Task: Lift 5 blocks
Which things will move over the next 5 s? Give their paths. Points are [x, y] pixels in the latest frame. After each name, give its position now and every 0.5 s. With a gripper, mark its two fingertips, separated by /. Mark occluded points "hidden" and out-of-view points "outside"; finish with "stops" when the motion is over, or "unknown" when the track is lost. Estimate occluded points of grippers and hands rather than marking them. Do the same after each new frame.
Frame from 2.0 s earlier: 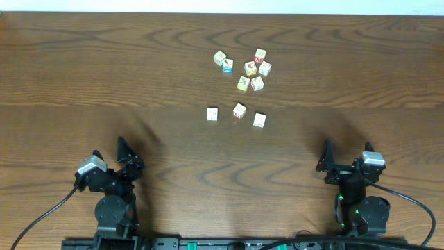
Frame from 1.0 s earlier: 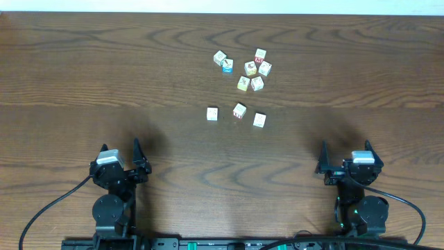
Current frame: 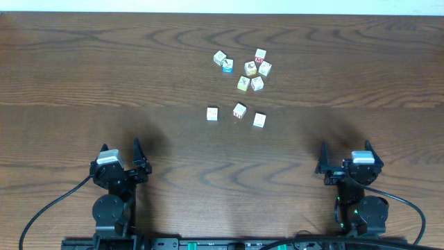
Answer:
robot's right gripper: [324, 141]/[363, 141] [324, 141]/[363, 141] [324, 142]/[363, 141] [324, 142]/[363, 141] [323, 142]/[363, 141] [316, 142]/[355, 138] [315, 142]/[356, 134] [312, 142]/[350, 135] [308, 143]/[344, 135] [303, 144]/[338, 136] [281, 122]/[311, 118]

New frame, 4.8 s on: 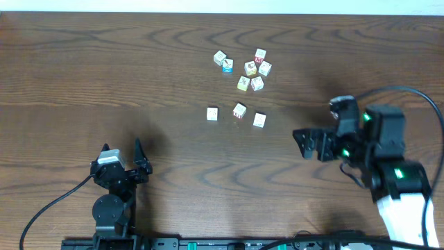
robot's left gripper: [108, 144]/[137, 139] [108, 144]/[137, 139] [108, 144]/[137, 139] [108, 144]/[137, 139] [108, 144]/[137, 139] [108, 144]/[137, 139] [108, 144]/[137, 139] [108, 144]/[137, 139] [108, 144]/[137, 139] [111, 146]/[140, 142] [134, 151]/[161, 152]
robot's right gripper: [292, 131]/[323, 128] [265, 107]/[298, 98] [255, 84]/[286, 74] [253, 89]/[281, 80] [251, 84]/[275, 76] [250, 80]/[270, 73] [251, 80]/[268, 74] [251, 87]/[265, 82] [255, 83]/[263, 80] [264, 92]/[270, 90] [277, 100]/[285, 98]

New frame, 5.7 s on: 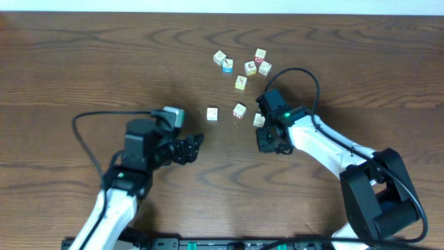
robot's left gripper: [182, 127]/[203, 134] [182, 123]/[204, 129] [198, 109]/[219, 115] [206, 113]/[217, 117] [205, 114]/[217, 118] [208, 114]/[214, 116] [221, 124]/[228, 126] [227, 134]/[235, 134] [240, 141]/[247, 141] [240, 142]/[248, 142] [248, 143]/[256, 143]
robot's right gripper: [265, 145]/[272, 144] [263, 139]/[270, 139] [251, 144]/[280, 143] [281, 130]/[313, 132] [289, 125]/[322, 126] [292, 119]/[313, 120] [287, 114]/[308, 114] [283, 68]/[303, 67] [266, 66]/[285, 63] [260, 70]/[278, 63] [263, 74]/[277, 67]

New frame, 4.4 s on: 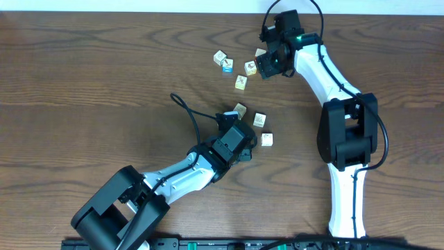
robot's left gripper: [239, 143]/[247, 142] [248, 143]/[256, 143] [249, 149]/[264, 149] [247, 148]/[270, 149] [244, 150]/[268, 151] [229, 136]/[255, 140] [197, 113]/[223, 114] [197, 110]/[223, 112] [192, 105]/[219, 108] [207, 103]/[236, 107] [222, 110]/[247, 118]
robot's right gripper: [260, 69]/[278, 63] [262, 75]/[277, 68] [264, 72]/[278, 64] [263, 72]/[268, 68] [265, 68]/[271, 64] [277, 58]/[284, 54] [316, 63]/[325, 61] [314, 33]/[323, 31] [355, 89]/[366, 90] [306, 126]/[313, 127] [284, 134]/[291, 134]

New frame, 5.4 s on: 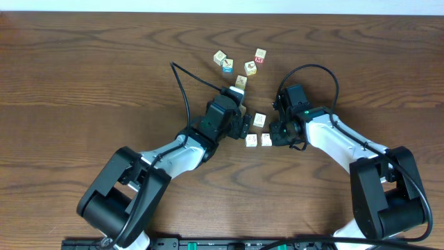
robot's left gripper: [226, 107]/[249, 116] [230, 109]/[247, 116] [231, 107]/[246, 114] [235, 112]/[241, 115] [230, 113]/[237, 116] [230, 138]/[237, 140] [233, 140]/[240, 141] [237, 144]/[244, 146] [230, 144]/[250, 148] [226, 146]/[246, 151] [211, 130]/[236, 134]
robot's right gripper: [275, 138]/[282, 137] [272, 145]/[294, 143] [277, 151]/[297, 148] [280, 155]/[297, 152] [281, 157]/[297, 154] [284, 152]/[303, 150] [280, 135]/[302, 133] [283, 121]/[305, 121] [282, 119]/[304, 119] [279, 120]/[299, 120] [269, 116]/[287, 115]

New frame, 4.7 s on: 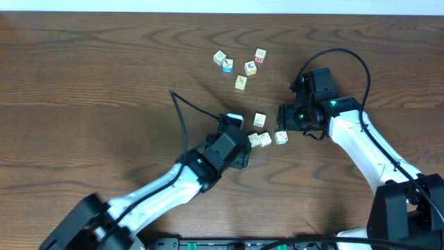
white picture block: [259, 120] [259, 120] hidden hidden [259, 120] hidden hidden [312, 124] [308, 139] [303, 140] [299, 138]
robot's left gripper: [226, 139]/[249, 144] [190, 122]/[216, 122] [177, 117]/[202, 118] [177, 117]/[203, 119] [177, 117]/[203, 118] [178, 117]/[202, 119] [186, 120]/[201, 121] [211, 132]/[213, 132] [219, 133]/[221, 133] [234, 138]/[236, 138] [233, 141]/[235, 141]
robot's right gripper: [277, 119]/[297, 119] [265, 121]/[281, 121] [253, 116]/[268, 116] [256, 118]/[269, 118] [254, 117]/[267, 117] [256, 119]/[262, 120] [264, 117]/[271, 117] [301, 117]/[309, 117] [304, 138]/[311, 139] [298, 137]/[306, 138] [292, 136]/[299, 136]

